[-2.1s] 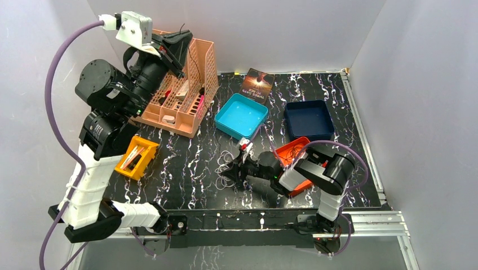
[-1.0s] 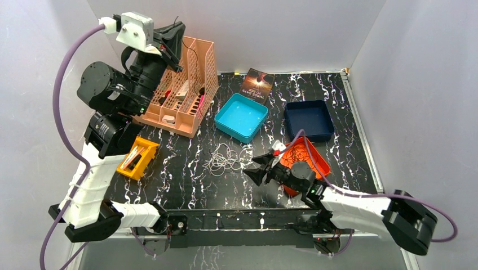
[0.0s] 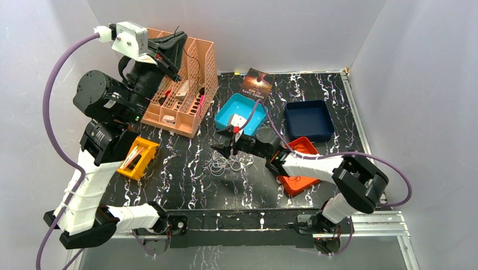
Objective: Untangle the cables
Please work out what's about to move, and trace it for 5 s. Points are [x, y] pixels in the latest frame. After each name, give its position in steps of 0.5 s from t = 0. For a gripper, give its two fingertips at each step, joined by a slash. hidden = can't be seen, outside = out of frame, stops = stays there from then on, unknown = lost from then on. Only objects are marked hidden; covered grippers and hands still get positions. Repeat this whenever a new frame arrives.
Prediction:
thin black cable: [202, 85] [199, 89] [223, 118] [237, 123] [243, 112] [244, 103] [247, 103] [253, 102] [256, 94] [249, 94] [242, 115]
single white cable: [229, 161] [229, 161] [245, 149] [246, 149] [248, 147] [250, 154] stops
tangle of thin white cables: [226, 163] [226, 163] [244, 151] [245, 152] [247, 150] [249, 158] stops
robot's left gripper: [185, 32]/[186, 33] [177, 41]/[179, 41] [195, 101]/[197, 101] [186, 118]/[205, 118] [191, 135]/[212, 136] [211, 139]/[228, 146] [215, 142]/[232, 149] [216, 147]/[234, 150] [205, 153]/[225, 153] [199, 155]/[219, 154] [197, 157]/[217, 155]
robot's right gripper: [210, 145]/[216, 132] [212, 134]/[212, 134] [231, 118]/[231, 118] [240, 109]/[240, 109] [256, 90]/[256, 90] [250, 89]/[250, 89] [254, 86]/[254, 86] [276, 85]/[276, 85] [266, 81]/[266, 81] [253, 76]/[253, 76] [251, 97]/[251, 97]

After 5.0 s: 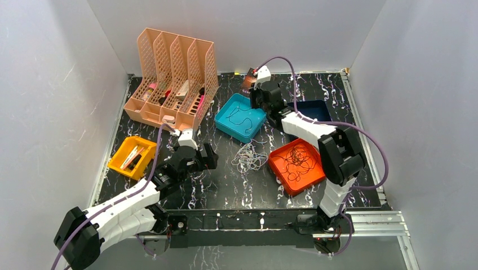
robot's right gripper: [251, 95]/[251, 95] [251, 112]/[251, 112] [243, 117]/[249, 114] [242, 103]/[252, 99] [249, 95]/[253, 94] [244, 96]/[246, 95] [236, 104]/[238, 103] [235, 120]/[237, 120] [234, 119]/[236, 118] [237, 110]/[241, 108] [240, 99]/[245, 97]

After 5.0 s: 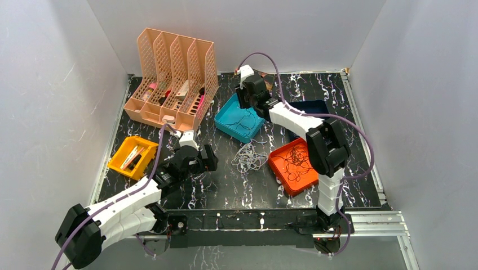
single white cable: [250, 154] [250, 154] [250, 155] [247, 159] [243, 160] [240, 162] [238, 162] [238, 162] [238, 163] [238, 163] [238, 158]
tangle of thin white cables: [249, 158] [249, 158] [248, 159] [245, 162] [241, 163] [237, 165] stops
robot's left gripper: [197, 161]/[217, 159] [199, 159]/[219, 157] [199, 158]/[219, 157] [196, 158]/[217, 156] [193, 158]/[214, 156] [204, 156]/[223, 157] [215, 151]/[231, 154] [220, 147]/[234, 151] [233, 145]/[241, 150] [233, 149]/[240, 154] [235, 152]/[237, 153]
robot's right gripper: [239, 100]/[245, 98] [248, 112]/[255, 109] [259, 145]/[263, 143] [240, 164]/[244, 162] [231, 155]/[237, 152] [250, 155]/[259, 152] [247, 156]/[255, 154] [247, 151]/[255, 149] [253, 159]/[261, 158] stops

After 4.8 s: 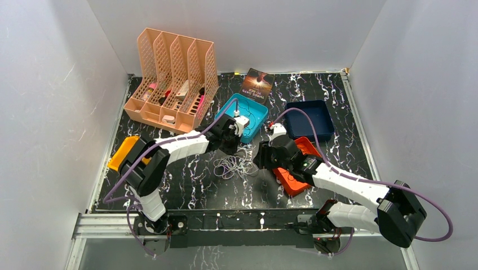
single white cable: [238, 162] [237, 150] [233, 149] [234, 154] [226, 142] [218, 129] [213, 117] [208, 106] [203, 94] [200, 87] [199, 82]
tangle of thin white cables: [235, 166] [236, 157] [231, 160] [234, 166] [228, 166] [223, 166] [219, 170] [219, 171] [220, 172] [222, 174] [224, 175]
robot's left gripper: [235, 151]/[236, 151] [234, 137]/[235, 138] [231, 136]/[231, 136] [231, 136]/[231, 136] [224, 121]/[225, 121] [208, 91]/[210, 91] [207, 68]/[208, 68] [195, 41]/[197, 42] [181, 20]/[182, 20] [170, 5]/[171, 6] [169, 4]/[171, 4]
robot's right gripper: [254, 160]/[261, 159] [249, 157]/[258, 154] [236, 151]/[244, 145] [221, 145]/[228, 137] [219, 151]/[224, 146] [222, 168]/[226, 164] [224, 176]/[228, 172] [224, 177]/[228, 172] [228, 181]/[232, 176] [232, 183]/[237, 177] [234, 171]/[241, 163]

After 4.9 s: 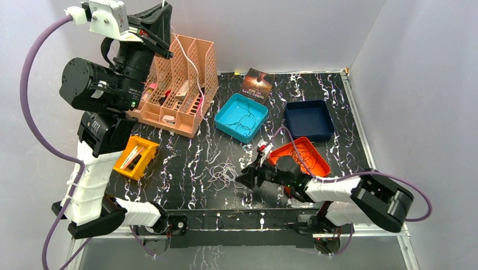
single white cable: [199, 82] [197, 80] [203, 80] [201, 79] [203, 79] [206, 81] [219, 89] [237, 117] [244, 116] [265, 119] [281, 119]
robot's left gripper: [168, 3]/[170, 3] [173, 6]/[174, 7] [180, 12]/[182, 13] [182, 13]/[183, 13] [184, 14]/[185, 14] [186, 16]/[188, 17] [195, 53]/[197, 53] [202, 96]/[216, 98] [198, 105]/[216, 109] [202, 109]/[223, 115] [210, 111]/[230, 117]
robot's right gripper: [235, 178]/[241, 171] [224, 159]/[231, 149] [221, 138]/[229, 125] [212, 125]/[220, 110] [204, 122]/[211, 107] [208, 115]/[208, 115] [219, 114]/[219, 114] [233, 103]/[233, 103] [249, 99]/[249, 99] [265, 88]/[265, 88] [303, 74]/[303, 74]

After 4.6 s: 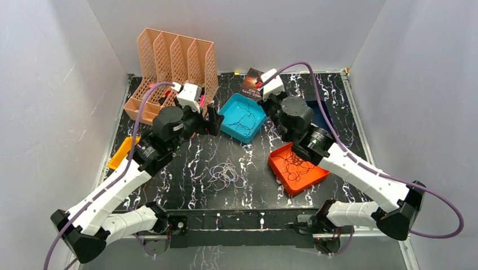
single white cable: [272, 119] [285, 119] [297, 118] [302, 121] [300, 127] [302, 125] [307, 125] stops
robot's left gripper: [203, 110]/[224, 115] [210, 110]/[230, 117] [211, 105]/[230, 111] [210, 107]/[230, 113] [210, 107]/[230, 113] [210, 107]/[230, 113] [210, 107]/[230, 114] [210, 107]/[230, 114] [212, 113]/[232, 119] [215, 145]/[230, 150] [221, 165]/[230, 168]
robot's right gripper: [267, 87]/[267, 87] [305, 74]/[305, 74] [316, 82]/[316, 82] [314, 91]/[314, 91] [308, 110]/[308, 110] [301, 121]/[304, 121] [304, 108]/[313, 109] [309, 114]/[319, 114] [297, 100]/[306, 102] [264, 138]/[272, 137] [261, 151]/[268, 150]

